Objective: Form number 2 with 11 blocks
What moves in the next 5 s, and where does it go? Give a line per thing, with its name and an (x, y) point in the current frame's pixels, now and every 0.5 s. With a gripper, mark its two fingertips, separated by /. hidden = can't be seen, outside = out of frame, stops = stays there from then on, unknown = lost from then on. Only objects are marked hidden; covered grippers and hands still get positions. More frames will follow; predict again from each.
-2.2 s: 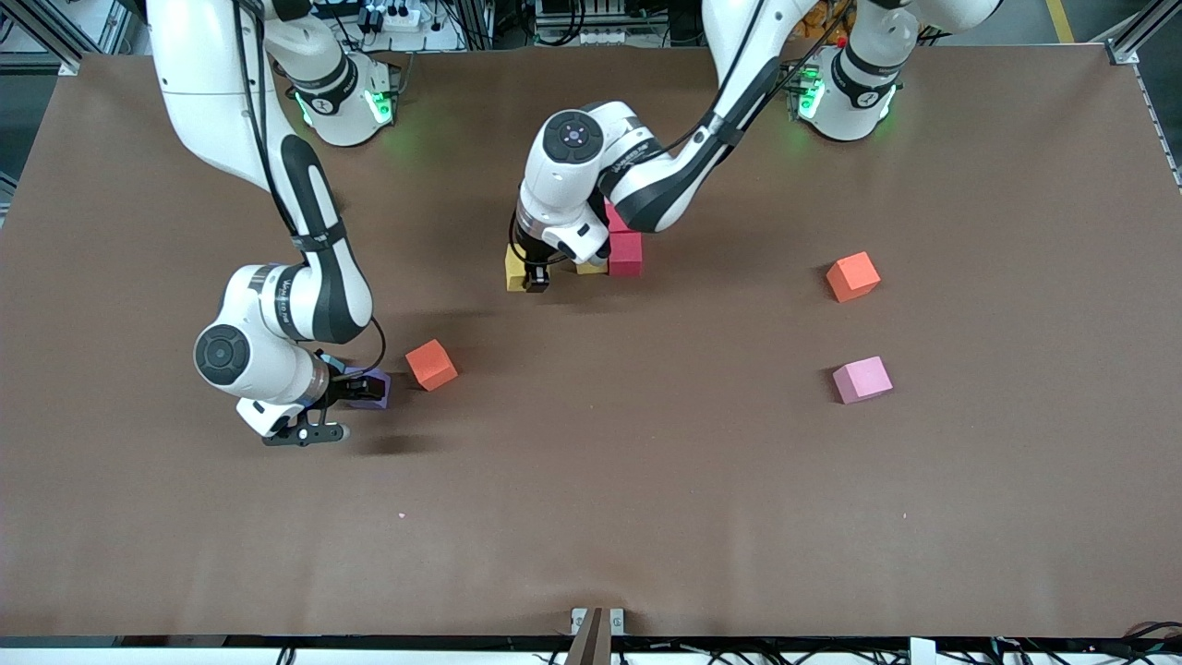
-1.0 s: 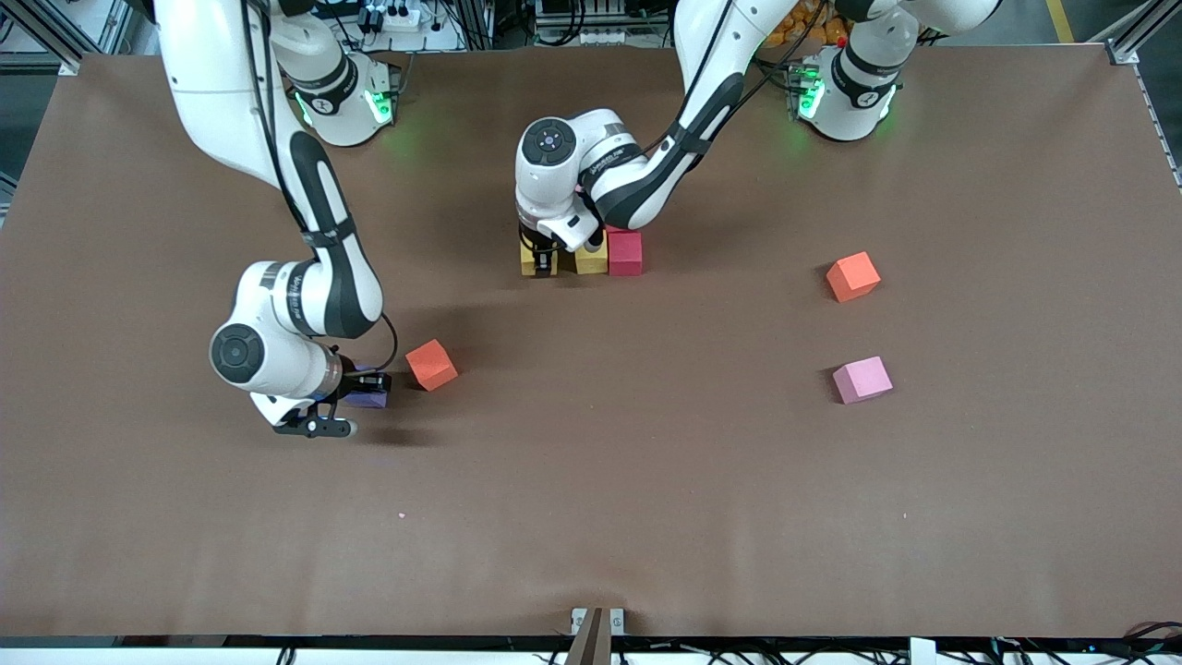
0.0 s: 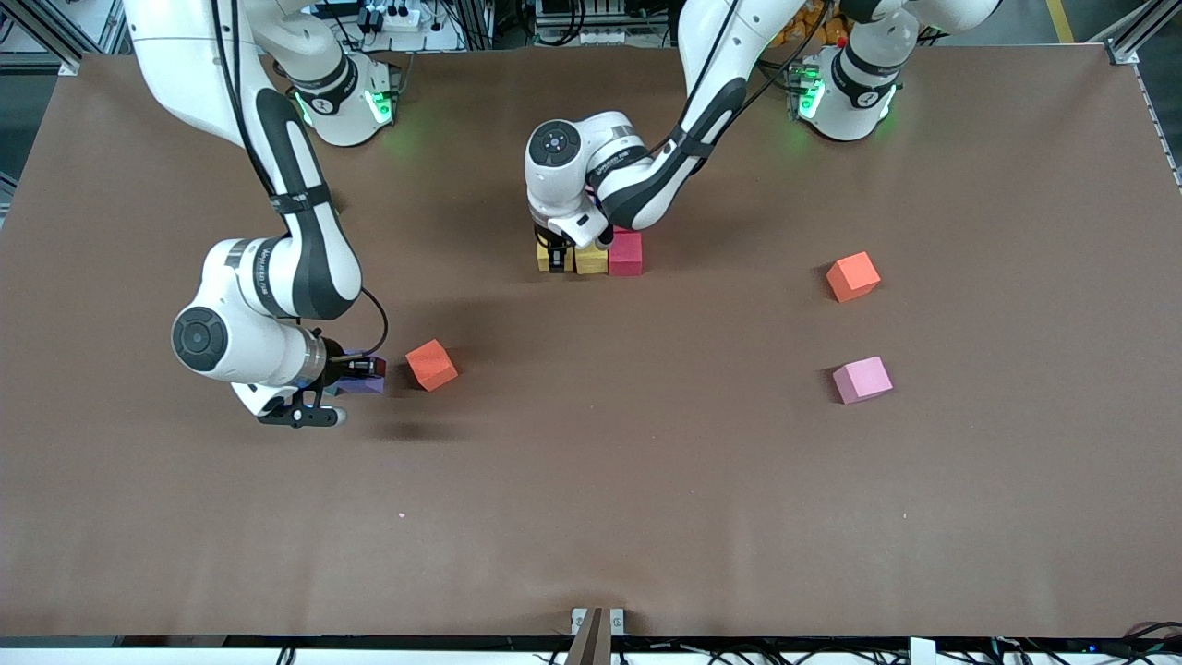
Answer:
purple block: (362, 373) (363, 373) (364, 373) (380, 371) (418, 362) (487, 334) (555, 306) (565, 294) stops
robot's left gripper: (556, 266)/(556, 240) (563, 269)/(563, 244) (546, 276)/(546, 234) (512, 258)/(517, 214) (585, 283)/(616, 241) (700, 302)/(745, 272) (778, 269)/(827, 253) (821, 258)/(868, 245) (850, 265)/(897, 254) (862, 305)/(909, 293) (883, 336)/(931, 321)
robot's right gripper: (351, 372)/(379, 372) (351, 373)/(379, 373) (349, 373)/(380, 373) (355, 374)/(387, 375) (402, 362)/(436, 362) (473, 329)/(506, 325) (541, 306)/(572, 301) (547, 299)/(578, 295) (549, 293)/(581, 289) (549, 291)/(582, 287) (546, 290)/(592, 283)

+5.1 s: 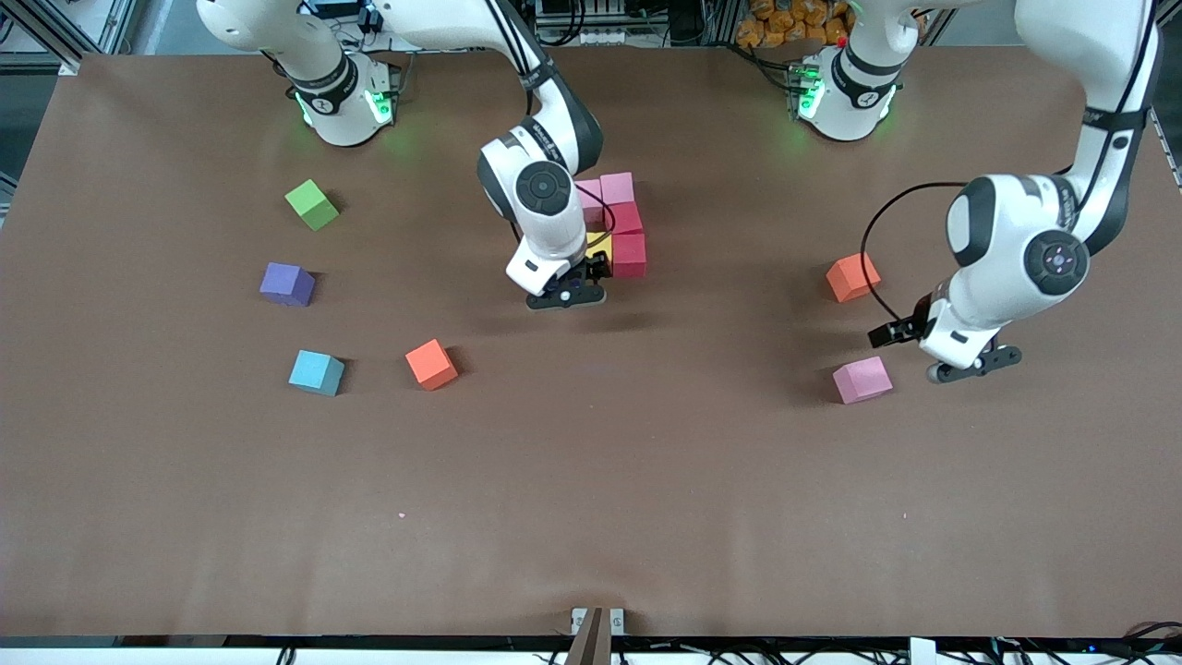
pink block: (863, 381) (863, 381) (863, 381) (846, 383) (823, 388) (802, 392) hidden (608, 342) (582, 332) (577, 330) (573, 327)
orange block: (430, 364) (430, 364) (430, 364) (431, 364) (432, 365) (432, 366) (434, 366) (436, 366) (412, 371) (402, 369) (397, 368)
robot's left gripper: (877, 343)/(925, 330) (847, 365)/(891, 350) (848, 380)/(894, 365) (846, 382)/(890, 367) (844, 386)/(876, 377) (781, 392)/(813, 388) (645, 367)/(677, 364) (583, 344)/(615, 340) (555, 335)/(586, 329) stops
robot's right gripper: (546, 289)/(593, 283) (506, 305)/(554, 294) (419, 357)/(460, 327) (404, 383)/(442, 349) (398, 385)/(438, 353) (405, 379)/(447, 350) (412, 376)/(453, 349) (421, 373)/(447, 355) (396, 378)/(420, 358) (380, 375)/(404, 354) (380, 374)/(405, 354)

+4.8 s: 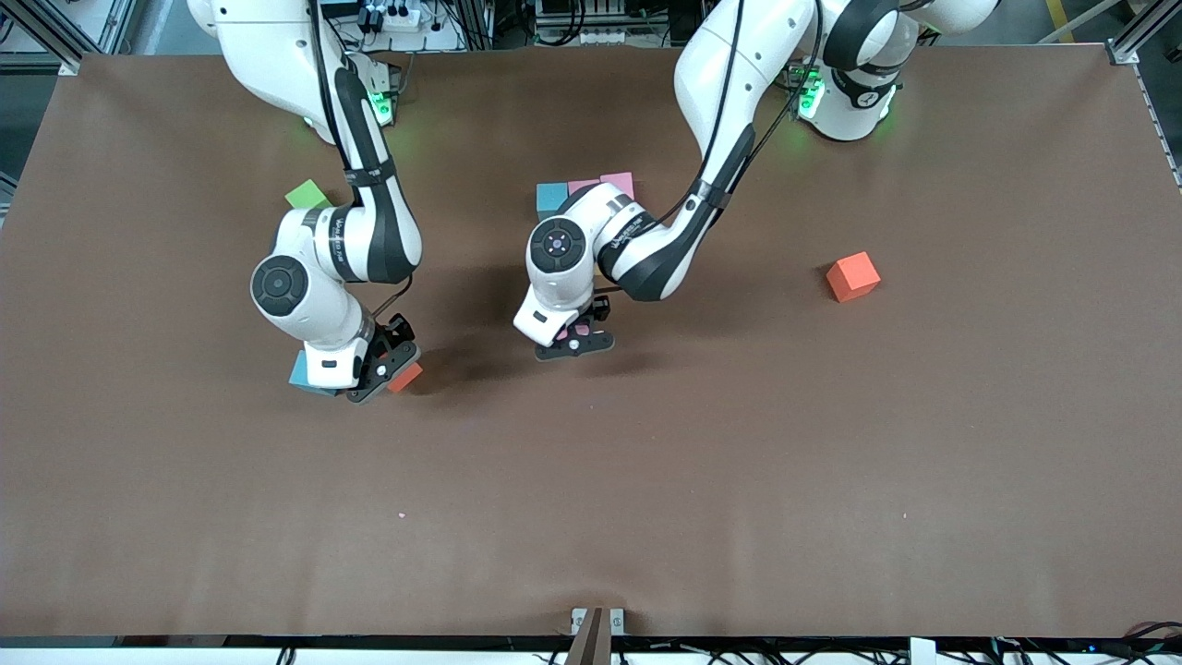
orange block: (397, 368) (397, 368) (397, 368) (397, 368) (397, 368) (405, 364) (472, 337) (529, 312) (570, 311) (596, 312) (605, 316)
robot's left gripper: (553, 329)/(583, 324) (551, 327)/(581, 321) (549, 325)/(578, 320) (549, 325)/(579, 320) (541, 322)/(586, 315) (528, 329)/(578, 318) (607, 347)/(660, 332) (734, 310)/(784, 297) (823, 274)/(868, 251) (842, 271)/(886, 248) (831, 285)/(875, 267)
robot's right gripper: (380, 374)/(404, 354) (381, 375)/(405, 354) (381, 375)/(405, 354) (381, 375)/(405, 354) (381, 375)/(405, 354) (386, 372)/(410, 352) (459, 340)/(488, 327) (526, 305)/(558, 304) (575, 292)/(603, 303) (595, 299)/(617, 319) (609, 302)/(623, 327)

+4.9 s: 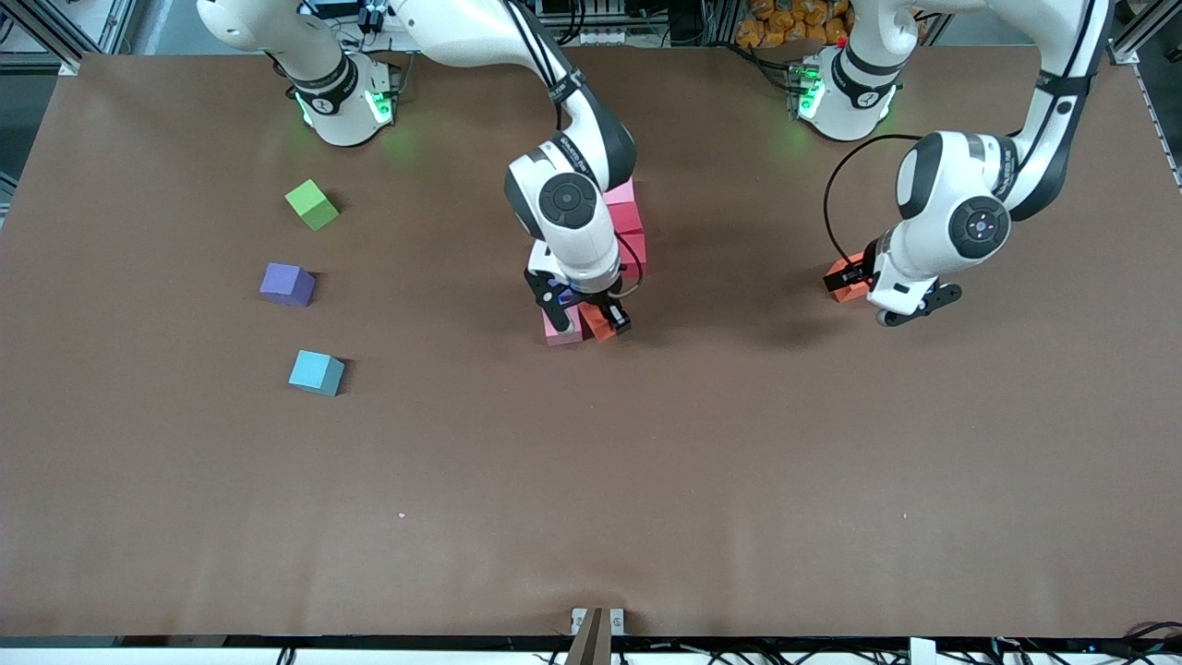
orange block: (851, 277) (851, 277) (851, 277) (851, 277) (847, 280) (843, 283) (834, 286) (794, 286) (732, 281) (699, 282) (679, 289)
robot's left gripper: (833, 283)/(877, 263) (837, 289)/(882, 274) (836, 285)/(881, 272) (834, 286)/(878, 273) (834, 285)/(874, 273) (840, 286)/(867, 277) (822, 295)/(846, 282) (784, 295)/(805, 280) (717, 289)/(736, 270) (691, 296)/(703, 274) (676, 302)/(683, 278)
robot's right gripper: (602, 303)/(618, 327) (620, 301)/(629, 327) (618, 299)/(625, 326) (608, 303)/(614, 330) (602, 304)/(608, 331) (598, 306)/(604, 333) (596, 298)/(606, 341) (608, 286)/(619, 331) (597, 288)/(610, 333) (509, 318)/(536, 362) (393, 348)/(431, 388)

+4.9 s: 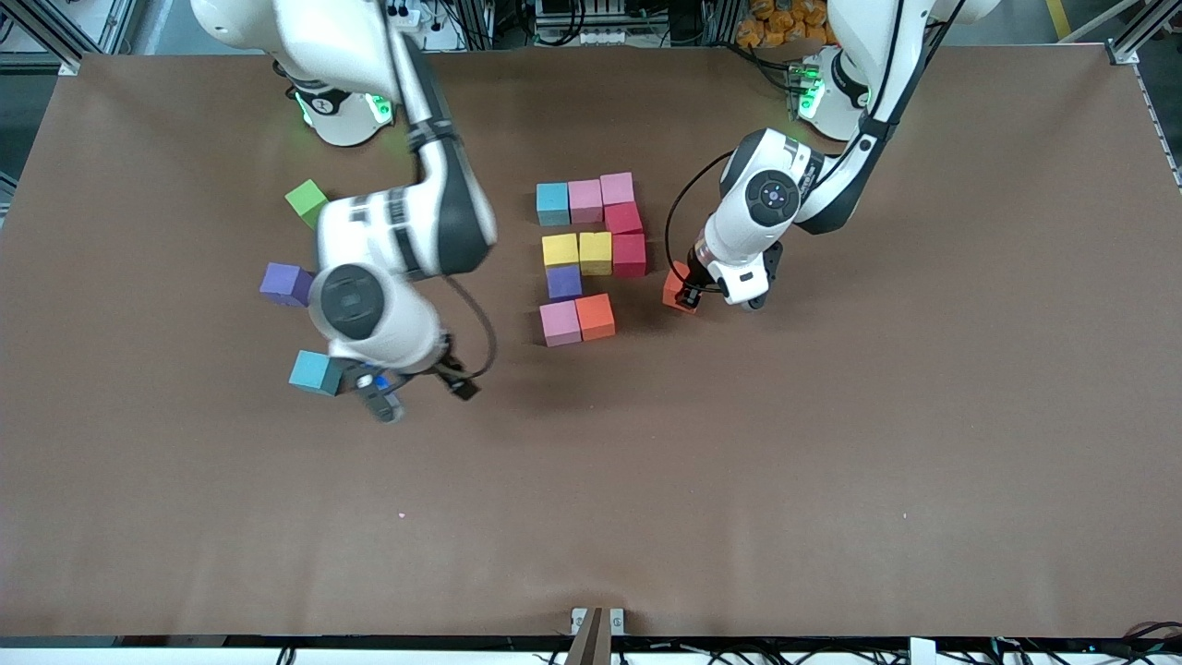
orange block: (685, 286) (664, 295) (642, 304) (632, 310) (633, 314) stops
robot's left gripper: (680, 299)/(689, 276) (669, 313)/(672, 288) (638, 316)/(636, 290) (633, 324)/(631, 299) (636, 327)/(634, 302) (634, 331)/(631, 306) (632, 333)/(629, 308) (631, 333)/(629, 308) (631, 335)/(628, 302) (628, 332)/(632, 287) (648, 293)/(671, 250)
robot's right gripper: (433, 339)/(468, 382) (325, 356)/(368, 391) (262, 342)/(316, 364) (229, 302)/(287, 307) (203, 277)/(269, 274) (109, 266)/(182, 266) (48, 248)/(125, 247) (16, 243)/(98, 239) stops

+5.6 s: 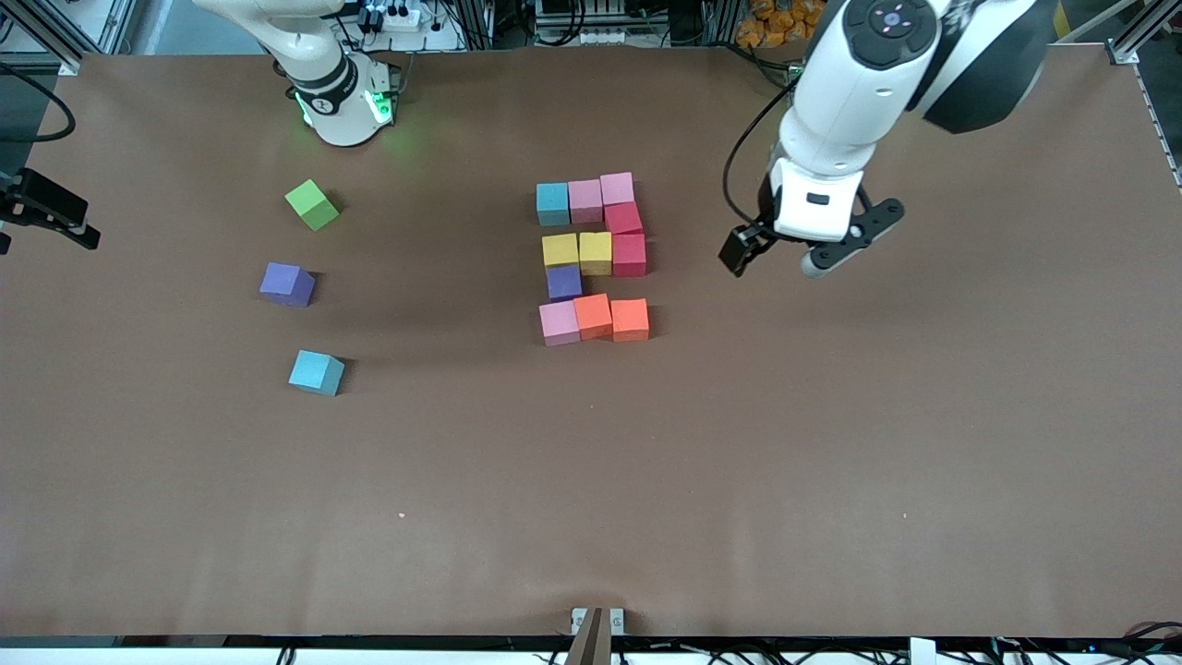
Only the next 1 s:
robot's left gripper: (736, 272)/(785, 239) (819, 242)/(881, 214) (935, 221)/(1005, 197)

